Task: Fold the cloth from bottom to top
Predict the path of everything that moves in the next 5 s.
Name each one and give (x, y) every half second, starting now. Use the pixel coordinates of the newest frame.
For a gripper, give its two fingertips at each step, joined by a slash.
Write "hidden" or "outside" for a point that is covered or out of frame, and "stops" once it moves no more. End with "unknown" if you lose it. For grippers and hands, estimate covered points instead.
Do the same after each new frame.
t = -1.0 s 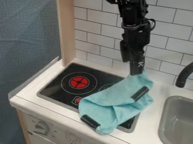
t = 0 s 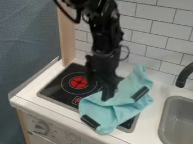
light blue cloth: (117, 103) (117, 103) (117, 103) (117, 103) (118, 103) (119, 102) (124, 98) (129, 95) (131, 92) (133, 88) (133, 90)
black robot gripper: (95, 88)/(106, 101) (87, 94)/(97, 109) (78, 99)/(89, 116) (77, 104)/(86, 120) (80, 111)/(86, 120) (84, 114)/(88, 119) (88, 109)/(92, 112) (93, 103)/(97, 105) (106, 91)/(110, 93) (121, 78)/(125, 80) (123, 82)/(127, 84)

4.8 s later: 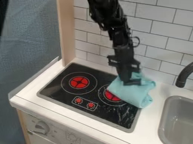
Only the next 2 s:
black robot gripper: (124, 81)/(127, 82) (122, 84)/(128, 86) (122, 82)/(131, 86) (123, 74)/(136, 81) (123, 70)/(139, 78)

